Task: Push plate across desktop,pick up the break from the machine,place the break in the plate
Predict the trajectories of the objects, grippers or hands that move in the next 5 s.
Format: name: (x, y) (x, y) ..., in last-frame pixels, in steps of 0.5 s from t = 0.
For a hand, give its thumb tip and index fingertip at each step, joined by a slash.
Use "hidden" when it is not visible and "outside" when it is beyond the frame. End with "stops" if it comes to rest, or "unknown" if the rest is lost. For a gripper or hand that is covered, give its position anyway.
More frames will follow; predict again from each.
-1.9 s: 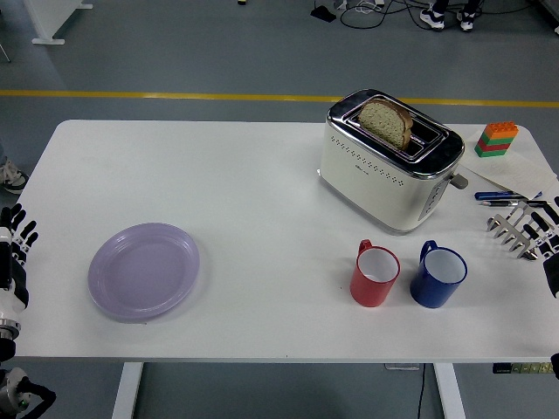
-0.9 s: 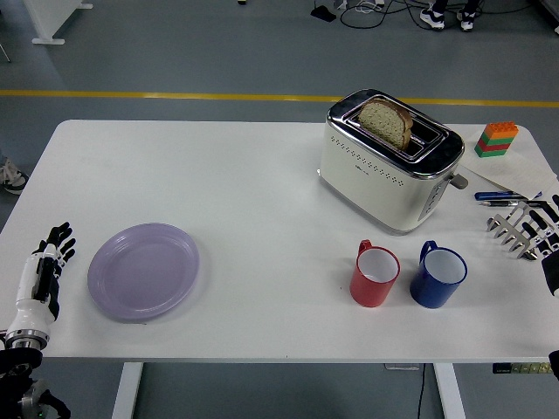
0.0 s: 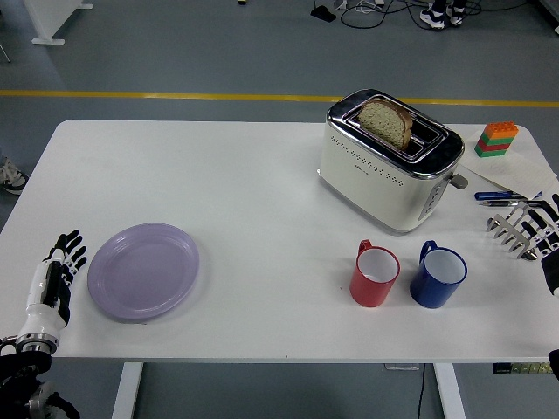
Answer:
purple plate: (143, 271) (143, 271) (162, 276) (177, 279) (186, 281) (189, 282) (197, 285) (211, 286) (231, 286) (249, 284) (262, 284)
left robot hand: (64, 236)/(77, 231) (73, 236)/(87, 232) (91, 234)/(107, 230) (106, 232)/(123, 229) (109, 236)/(128, 233) (106, 243)/(128, 239) (113, 243)/(136, 239) (128, 240)/(151, 236) (148, 237)/(171, 233) (168, 229)/(190, 226) (181, 224)/(204, 222)
right robot hand: (557, 198)/(554, 196) (557, 197)/(551, 195) (551, 199)/(539, 201) (549, 197)/(535, 201) (549, 195)/(535, 199) (547, 195)/(534, 200) (545, 196)/(530, 201) (541, 197)/(527, 203) (538, 196)/(526, 203) stops

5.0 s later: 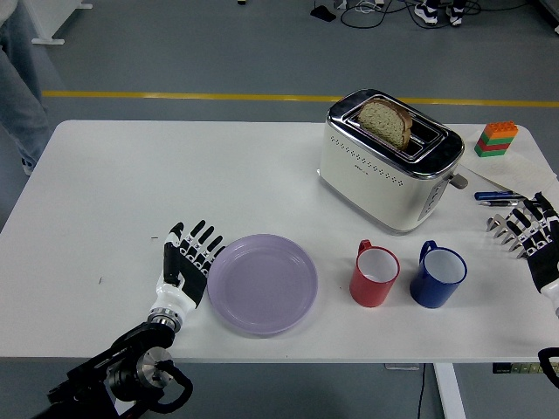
purple plate: (262, 284) (271, 285) (278, 286) stops
left robot hand: (181, 224)/(204, 222) (190, 222)/(213, 220) (197, 221)/(220, 219) (189, 215)/(212, 212) (148, 197)/(172, 192) (68, 180)/(95, 171) (2, 168)/(29, 156) (0, 165)/(22, 152) (3, 167)/(29, 155) (12, 171)/(40, 158) (17, 172)/(43, 159)
right robot hand: (537, 194)/(525, 201) (537, 194)/(524, 201) (536, 194)/(524, 201) (538, 192)/(526, 199) (549, 181)/(540, 181) (543, 148)/(547, 131) (493, 108)/(511, 76) (426, 90)/(445, 47) (376, 100)/(390, 56) (360, 120)/(372, 81) (356, 128)/(373, 90)

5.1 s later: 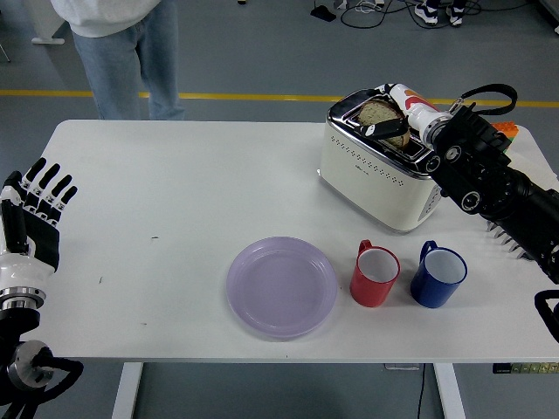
slice of bread: (383, 135) (383, 137) (383, 136) (383, 131) (393, 99) (409, 56) (336, 104) (290, 203) (280, 254) (275, 272) (270, 269)
left robot hand: (17, 173)/(44, 160) (17, 172)/(45, 159) (17, 171)/(46, 158) (16, 172)/(46, 159) (11, 173)/(41, 160) (8, 179)/(39, 168) (13, 189)/(42, 179) (21, 212)/(48, 201) stops
right robot hand: (355, 129)/(374, 92) (366, 129)/(377, 96) (375, 128)/(387, 100) (382, 121)/(391, 98) (394, 83)/(404, 61) (416, 34)/(432, 13) (350, 80)/(365, 59) (299, 180)/(313, 158) (288, 231)/(302, 210) (282, 250)/(294, 228) (278, 249)/(292, 227)

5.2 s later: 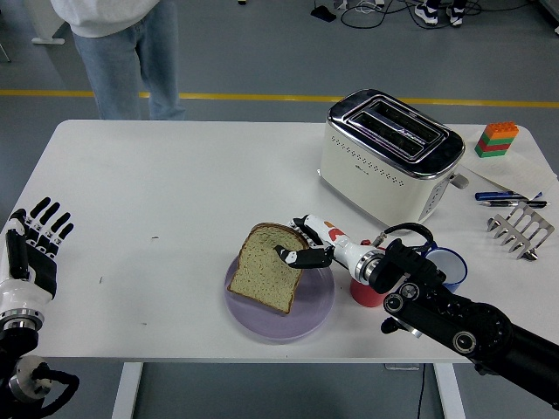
slice of bread: (268, 267) (282, 264) (287, 252) (288, 245) (288, 246) (287, 251) (281, 277) (273, 305) stops
right robot hand: (277, 248)/(292, 226) (283, 246)/(295, 224) (285, 236)/(296, 214) (285, 231)/(293, 210) (283, 228)/(286, 211) (275, 227)/(275, 214) (269, 233)/(269, 222) (270, 218)/(270, 208) (318, 149)/(310, 131) (462, 75)/(447, 62) (551, 107)/(540, 101)

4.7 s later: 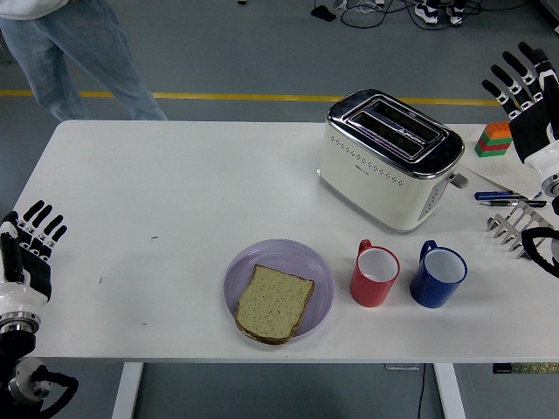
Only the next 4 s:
left robot hand: (14, 213)/(42, 202) (11, 208)/(39, 196) (10, 202)/(39, 190) (14, 196)/(43, 184) (18, 198)/(47, 187) (22, 197)/(51, 185) (28, 187)/(57, 177) stops
right robot hand: (539, 51)/(521, 44) (557, 144)/(552, 139) (557, 182)/(548, 179) (557, 182)/(557, 178) (557, 179)/(557, 175) (557, 179)/(557, 175) (557, 171)/(557, 166) stops

